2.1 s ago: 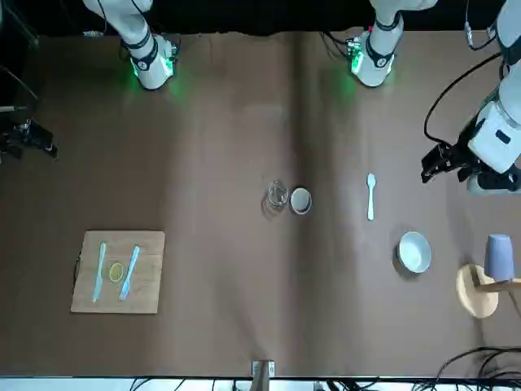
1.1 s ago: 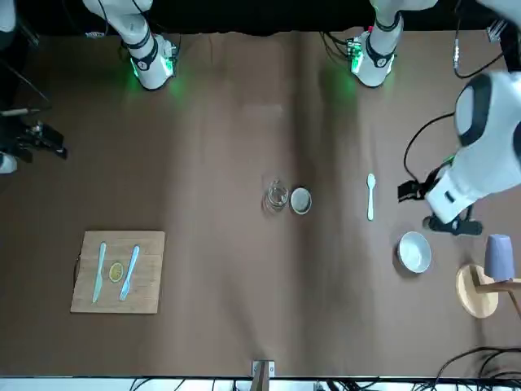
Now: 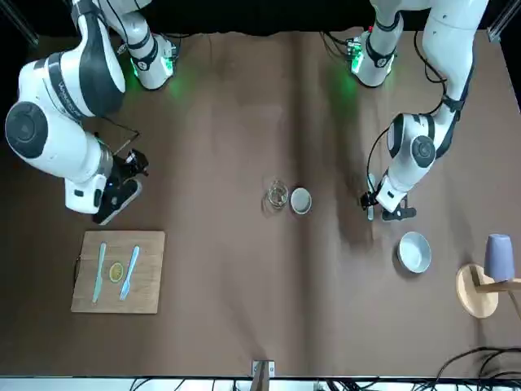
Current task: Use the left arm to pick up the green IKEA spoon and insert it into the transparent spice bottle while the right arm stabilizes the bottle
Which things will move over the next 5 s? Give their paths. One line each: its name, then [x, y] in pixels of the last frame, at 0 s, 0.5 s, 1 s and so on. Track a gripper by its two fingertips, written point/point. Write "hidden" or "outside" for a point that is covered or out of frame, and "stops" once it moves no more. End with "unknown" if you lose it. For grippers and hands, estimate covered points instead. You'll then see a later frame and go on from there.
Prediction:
pale green spoon: [371, 195] [371, 195] [371, 195] [371, 195] [371, 195] [369, 196] [355, 206] [341, 214] [323, 197] [305, 181] [293, 173]
left gripper: [144, 159]/[145, 174] [168, 162]/[168, 185] [191, 165]/[192, 195] [214, 168]/[215, 204] [232, 173]/[234, 207] [250, 178]/[252, 209] [257, 179]/[259, 210] [265, 181]/[266, 211] [269, 180]/[269, 211] [273, 180]/[273, 210] [278, 179]/[276, 210]
right gripper: [364, 198]/[366, 209] [366, 199]/[368, 209] [367, 200]/[371, 210] [368, 201]/[372, 210] [363, 201]/[368, 212] [358, 201]/[363, 214] [351, 205]/[353, 216] [342, 207]/[341, 217] [323, 192]/[323, 202] [304, 177]/[305, 187] [291, 170]/[292, 179]

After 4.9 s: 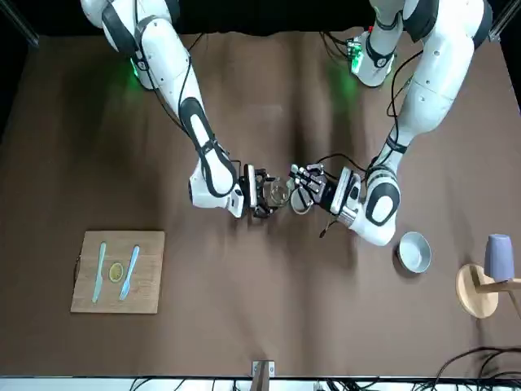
pale green spoon: [295, 173] [287, 171] [284, 173] [284, 178] [284, 184] stops
left gripper: [278, 179]/[276, 210] [278, 179]/[277, 210] [278, 179]/[278, 209] [278, 179]/[278, 209] [278, 179]/[278, 209] [277, 179]/[277, 210] [271, 182]/[271, 216] [246, 195]/[250, 225] [217, 200]/[222, 232] [187, 209]/[188, 242] [164, 221]/[158, 253]
right gripper: [292, 170]/[293, 180] [285, 167]/[286, 177] [282, 168]/[284, 178] [285, 170]/[284, 188] [289, 172]/[284, 199] [303, 171]/[292, 206] [322, 166]/[315, 201] [337, 172]/[342, 203] [360, 176]/[373, 201] [387, 174]/[390, 186] [402, 169]/[403, 183]

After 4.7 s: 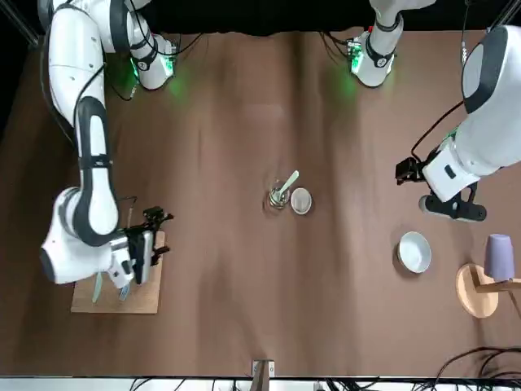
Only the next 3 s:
left gripper: [173, 217]/[169, 249] [157, 225]/[148, 256] [156, 221]/[141, 249] [150, 213]/[128, 235] [103, 190]/[73, 201] [56, 167]/[19, 168] [46, 158]/[10, 157]
right gripper: [397, 170]/[399, 183] [406, 168]/[407, 183] [417, 166]/[418, 182] [428, 158]/[429, 175] stops

